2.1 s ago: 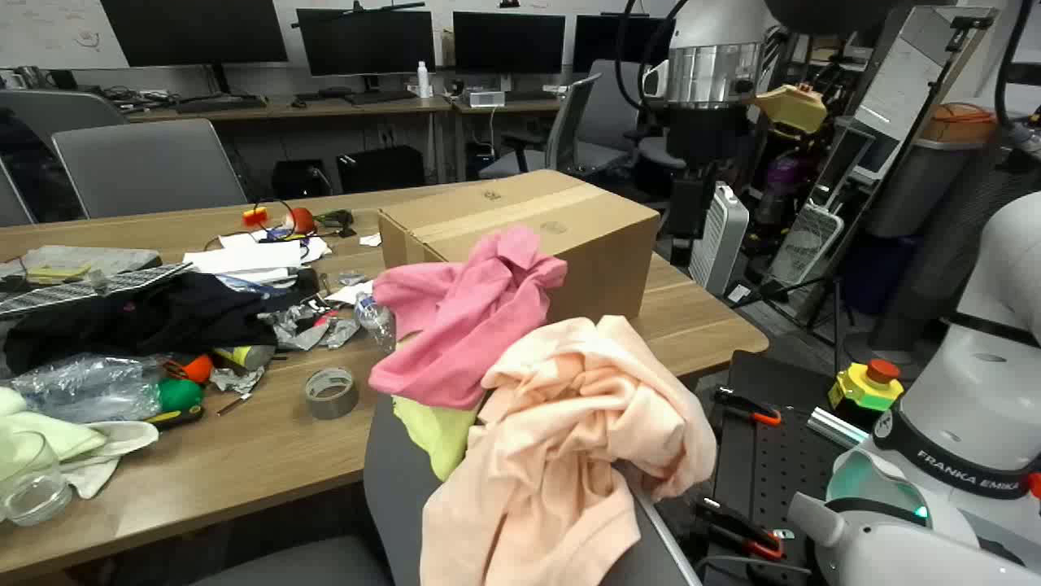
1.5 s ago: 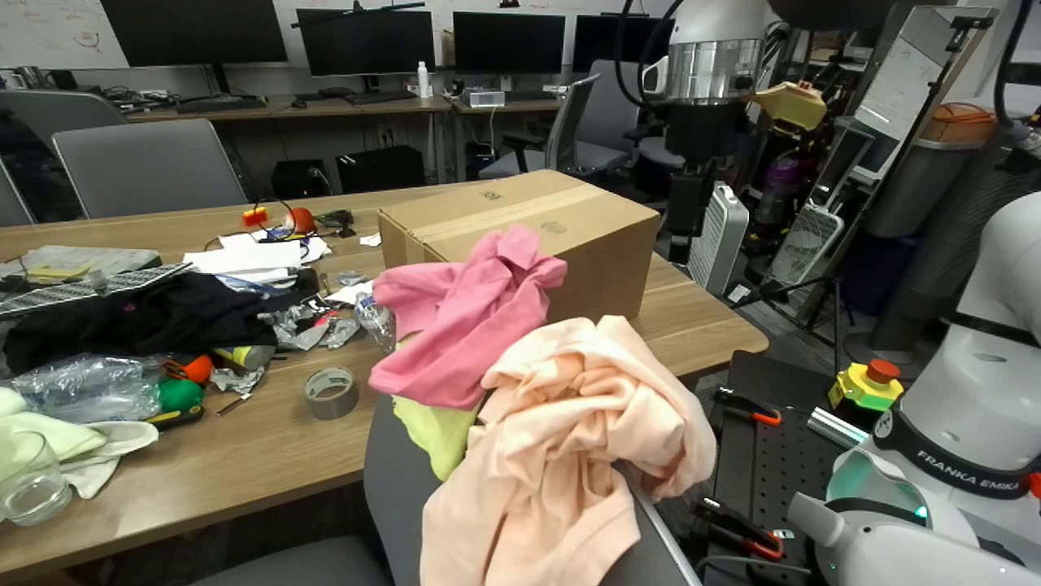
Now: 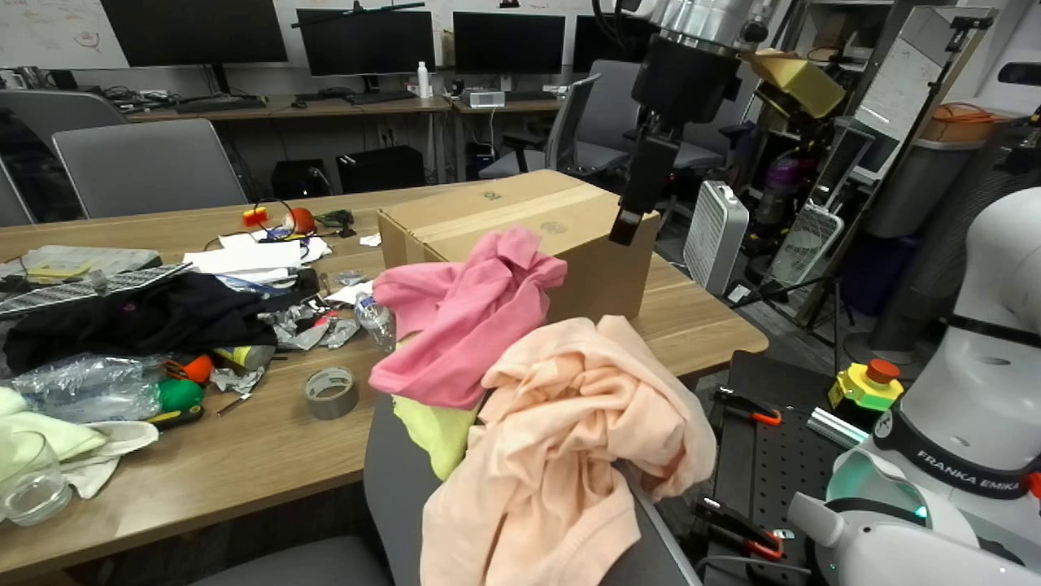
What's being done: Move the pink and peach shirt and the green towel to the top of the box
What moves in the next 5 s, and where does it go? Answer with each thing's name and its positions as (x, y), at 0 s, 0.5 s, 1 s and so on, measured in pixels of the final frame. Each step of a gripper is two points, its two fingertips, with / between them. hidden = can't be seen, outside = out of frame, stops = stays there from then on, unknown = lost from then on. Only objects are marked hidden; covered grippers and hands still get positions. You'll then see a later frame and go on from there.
pink shirt: (467, 319) (467, 319) (467, 319) (467, 319) (467, 320) (467, 320) (467, 317) (472, 291) (484, 225) (496, 160) (549, 131)
gripper: (626, 207)/(619, 241) (585, 198)/(580, 238) (562, 220)/(558, 264) (534, 222)/(525, 269) (521, 218)/(503, 266) (510, 230)/(497, 262) (501, 244)/(500, 247) (491, 201)/(490, 204) (493, 138)/(492, 141) (499, 38)/(497, 39) outside

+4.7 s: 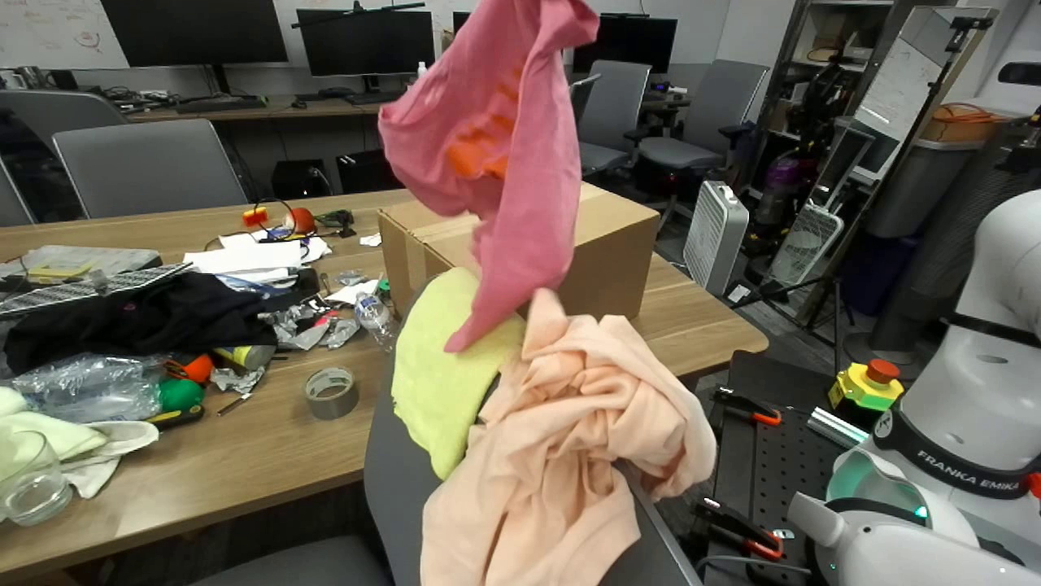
pink shirt: (499, 138) (574, 127) (597, 125) (598, 136) (606, 159) (599, 154) (573, 150) (553, 152) (555, 156) (552, 169) (547, 204)
gripper: outside outside outside outside (633, 16)/(631, 17) (610, 8)/(607, 9) (572, 17)/(569, 17) (559, 16)/(556, 17) (563, 13)/(560, 14) (556, 18)/(553, 18) (566, 32)/(541, 39)

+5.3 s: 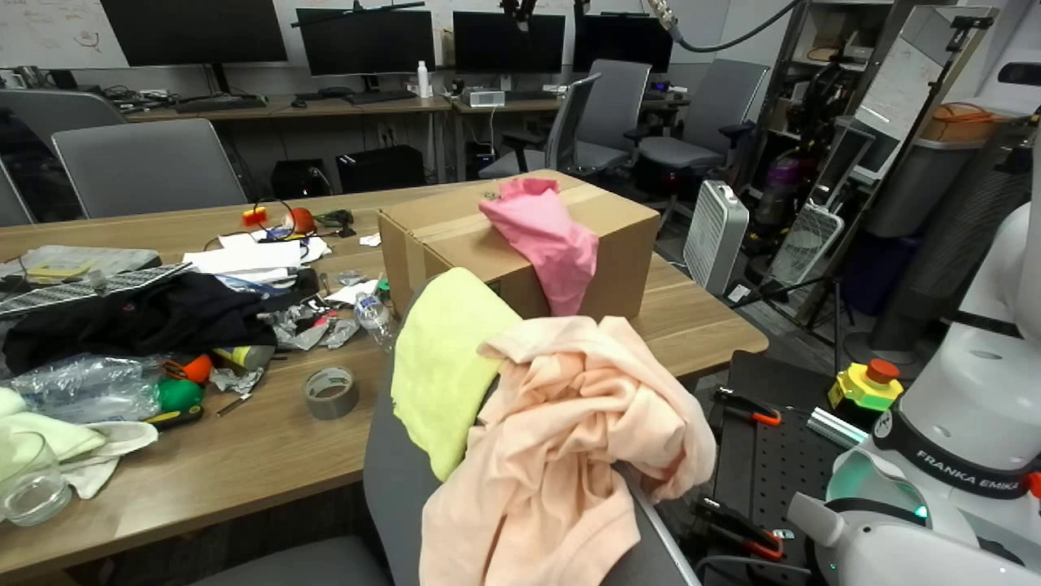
gripper: (580, 31)/(537, 45) (586, 57)/(538, 81) (597, 114)/(558, 149) (597, 186)/(576, 238) (586, 239)/(575, 303) (581, 259)/(572, 322) (573, 259)/(573, 321) (560, 227)/(568, 286) (574, 269)/(594, 330) (579, 310)/(599, 377) (585, 337)/(606, 402)

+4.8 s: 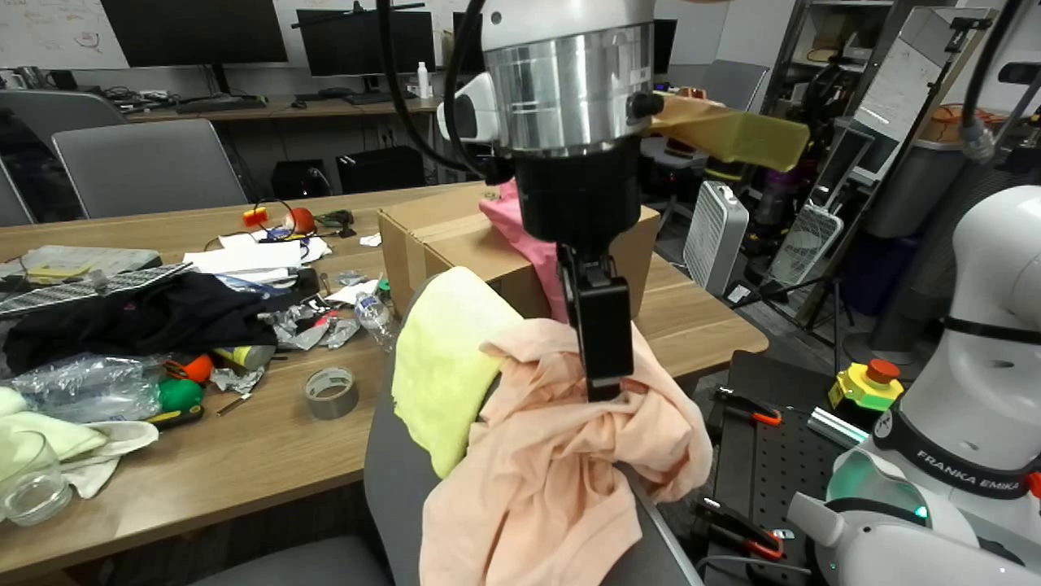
peach shirt: (558, 454) (555, 456) (551, 457) (554, 431) (551, 355) (547, 270) (537, 207) (554, 151) (581, 120) (602, 134) (612, 169)
gripper: (583, 328)/(604, 397) (589, 353)/(602, 395) (589, 362)/(591, 371) (582, 313)/(585, 321) (563, 213)/(565, 220) (558, 96)/(557, 101) (543, 39)/(541, 43) outside outside (614, 24)/(609, 26) (639, 89)/(634, 92)

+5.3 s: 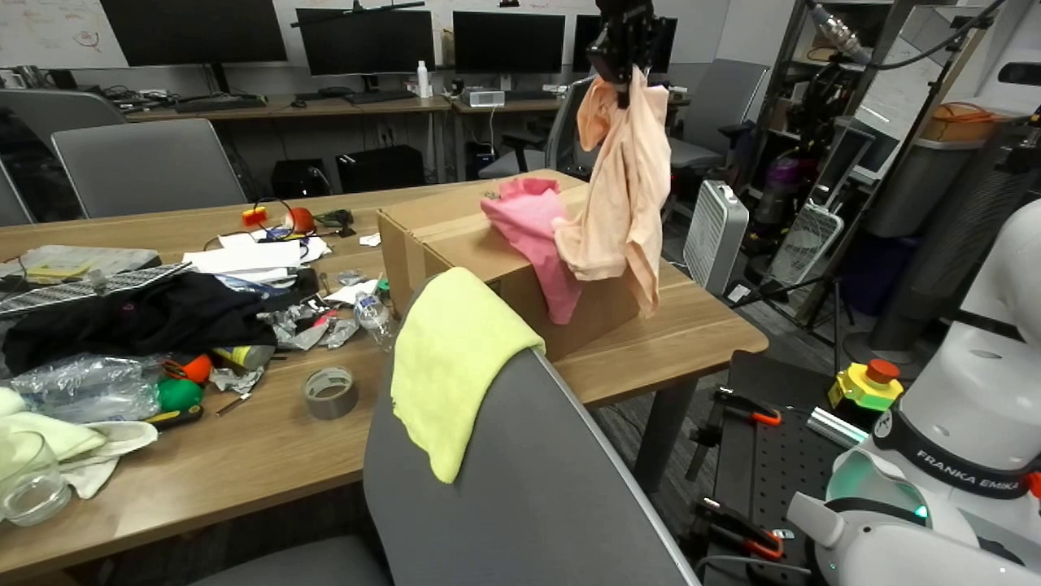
peach shirt: (618, 192) (592, 149) (561, 162) (537, 195) (542, 213) stops
gripper: (633, 102)/(628, 105) (602, 62)/(597, 65) (569, 33)/(562, 34) (575, 50)/(551, 55) (596, 49)/(547, 64) (607, 86)/(569, 119) (574, 144)/(546, 193) (530, 198)/(494, 245) (519, 245)/(482, 291) (518, 277)/(483, 325) (515, 291)/(482, 340)

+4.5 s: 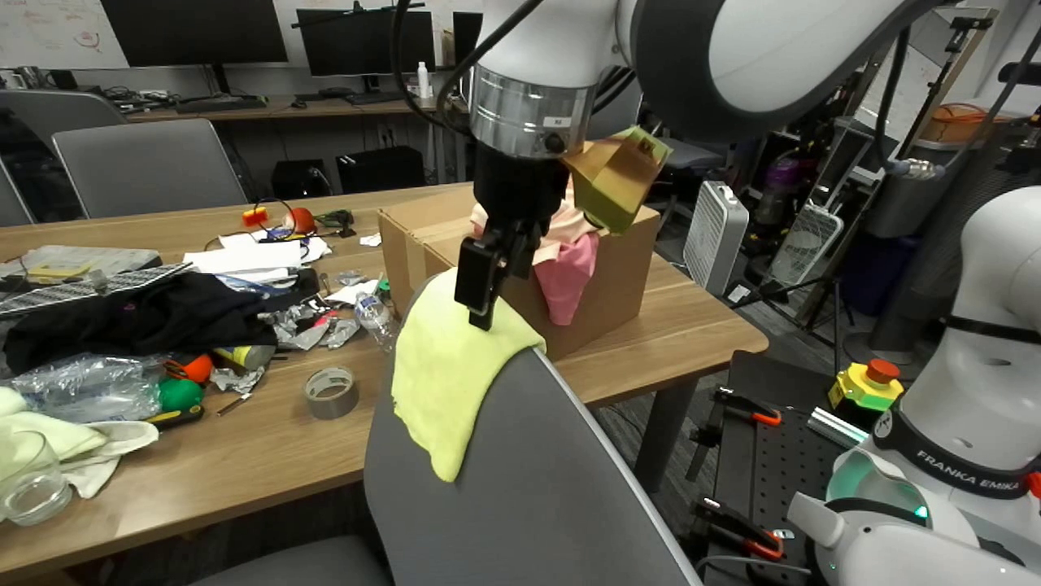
green towel: (454, 363) (454, 357) (455, 352) (456, 342) (462, 275) (467, 208) (484, 148) (530, 105) (575, 73) (595, 70) (586, 66)
gripper: (518, 276)/(482, 323) (515, 291)/(482, 340) (504, 303)/(482, 335) (499, 306)/(495, 311) (497, 298)/(494, 302) (478, 206)/(475, 210) (488, 69)/(483, 71) (523, 30)/(519, 32) (592, 9)/(588, 11) (614, 13)/(610, 14) (596, 3)/(592, 5)

